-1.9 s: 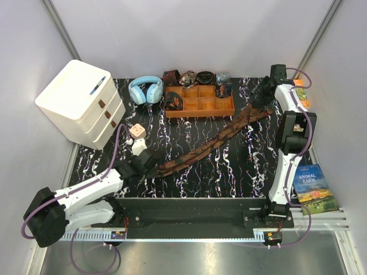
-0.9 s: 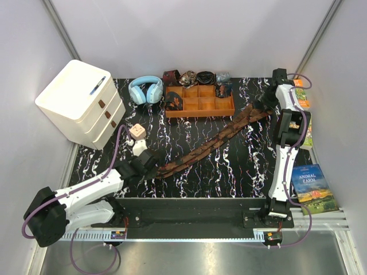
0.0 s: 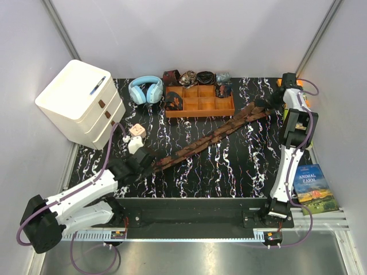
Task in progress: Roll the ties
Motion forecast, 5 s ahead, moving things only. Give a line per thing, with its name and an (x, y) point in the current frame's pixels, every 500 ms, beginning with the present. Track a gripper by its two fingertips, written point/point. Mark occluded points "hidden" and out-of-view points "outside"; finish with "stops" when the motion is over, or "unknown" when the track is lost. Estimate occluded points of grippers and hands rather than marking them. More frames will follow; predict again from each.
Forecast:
left gripper: (151, 174)/(155, 166) (150, 174)/(154, 166) (149, 176)/(153, 169) (149, 176)/(153, 169) (148, 176)/(152, 169) (147, 176)/(150, 170) (153, 173)/(156, 166) (155, 173)/(159, 166) (159, 172)/(163, 166) (161, 172)/(165, 166) (163, 172)/(168, 166)
right gripper: (264, 103)/(269, 108) (267, 103)/(272, 108) (271, 99)/(276, 109) (206, 127)/(212, 132) (167, 148)/(173, 150) (163, 158)/(171, 160) (166, 162)/(175, 164) (173, 153)/(181, 155) (172, 165)/(180, 167) stops

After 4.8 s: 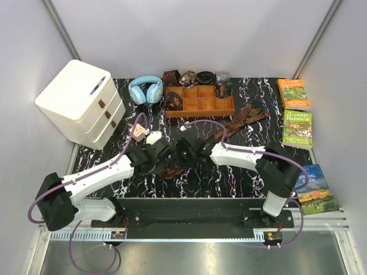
brown patterned tie: (218, 138) (219, 138) (220, 138) (223, 137) (226, 135) (230, 134) stops
left gripper: (162, 172)/(166, 166) (166, 171)/(171, 165) (171, 169)/(176, 164) (178, 166)/(183, 161) (186, 162)/(192, 158) (198, 160)/(204, 156) (209, 158)/(216, 153) (214, 157)/(221, 151) (215, 156)/(222, 151) (214, 152)/(223, 151) (196, 144)/(207, 144)
right gripper: (175, 167)/(182, 168) (174, 166)/(182, 168) (174, 166)/(181, 168) (181, 165)/(189, 168) (191, 164)/(197, 167) (203, 164)/(209, 168) (216, 169)/(223, 173) (224, 172)/(231, 178) (226, 173)/(233, 179) (222, 168)/(230, 175) (210, 169)/(215, 175)

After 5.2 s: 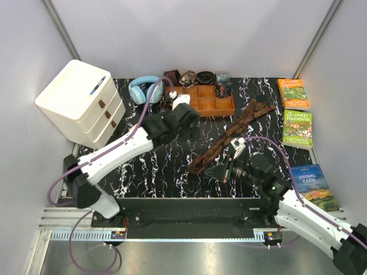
left gripper: (188, 141)/(199, 140) (173, 170)/(174, 152) (180, 174)/(180, 155) (191, 173)/(191, 159) (193, 175)/(195, 162) (192, 174)/(195, 162) (190, 172)/(195, 161) (189, 170)/(194, 160) (184, 157)/(192, 152) (184, 157)/(193, 153) (187, 159)/(197, 154)
right gripper: (205, 171)/(209, 176) (198, 164)/(201, 169) (193, 155)/(200, 162) (195, 155)/(202, 162) (197, 156)/(204, 162) (199, 158)/(205, 163) (200, 160)/(207, 165) (202, 162)/(209, 167) (204, 157)/(212, 161) (208, 165)/(218, 169) (207, 166)/(218, 170)

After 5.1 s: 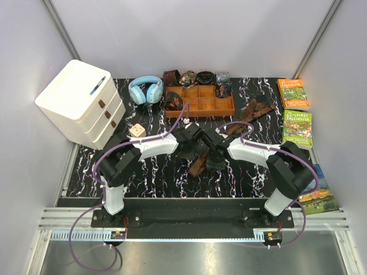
left gripper: (188, 159)/(198, 154) (193, 162)/(202, 157) (193, 163)/(201, 158) (187, 163)/(196, 158) (176, 165)/(184, 162) (173, 176)/(175, 166) (186, 178)/(185, 165) (190, 178)/(188, 166) (190, 178)/(190, 167) stops
right gripper: (206, 166)/(217, 170) (203, 166)/(212, 171) (203, 166)/(212, 171) (206, 163)/(214, 168) (208, 156)/(216, 161) (203, 155)/(211, 159) (203, 152)/(211, 157) (202, 150)/(210, 154) (202, 155)/(210, 159) (202, 159)/(209, 164) (202, 159)/(209, 164)

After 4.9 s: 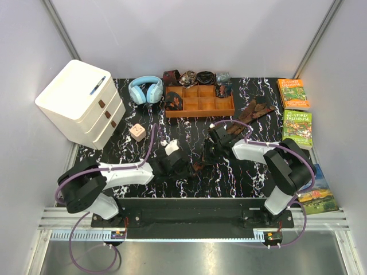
brown patterned tie: (231, 133) (231, 133) (231, 133) (231, 133) (231, 133) (231, 133) (229, 136) (223, 143) (211, 151) (208, 152) (208, 154)
left gripper: (192, 177)/(192, 168) (192, 177)/(192, 168) (193, 178)/(195, 168) (183, 184)/(189, 171) (182, 186)/(188, 172) (189, 182)/(193, 171) (186, 181)/(191, 172) (173, 180)/(179, 172) (158, 181)/(164, 174) (153, 180)/(159, 173) (149, 178)/(156, 173)
right gripper: (202, 159)/(209, 164) (202, 159)/(209, 164) (202, 159)/(209, 164) (202, 160)/(209, 164) (202, 160)/(209, 165) (202, 160)/(209, 165) (202, 160)/(209, 165) (202, 159)/(209, 164) (193, 154)/(201, 159) (176, 157)/(184, 161) (177, 161)/(185, 163)

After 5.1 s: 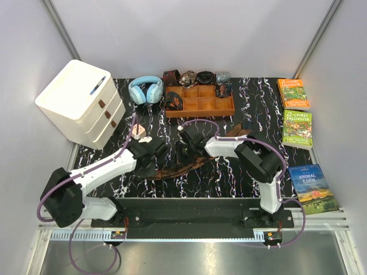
left gripper: (149, 178)/(156, 173) (149, 179)/(157, 173) (149, 177)/(157, 172) (151, 174)/(159, 171) (157, 170)/(165, 169) (161, 170)/(170, 168) (161, 169)/(170, 167) (157, 169)/(166, 167) (151, 179)/(161, 176) stops
right gripper: (177, 161)/(186, 164) (176, 162)/(185, 165) (170, 168)/(178, 171) (167, 166)/(175, 169) (170, 166)/(177, 169) (176, 171)/(183, 174) (182, 168)/(191, 172) (178, 153)/(187, 159) (171, 159)/(179, 163) (169, 167)/(177, 170) (169, 172)/(177, 175)

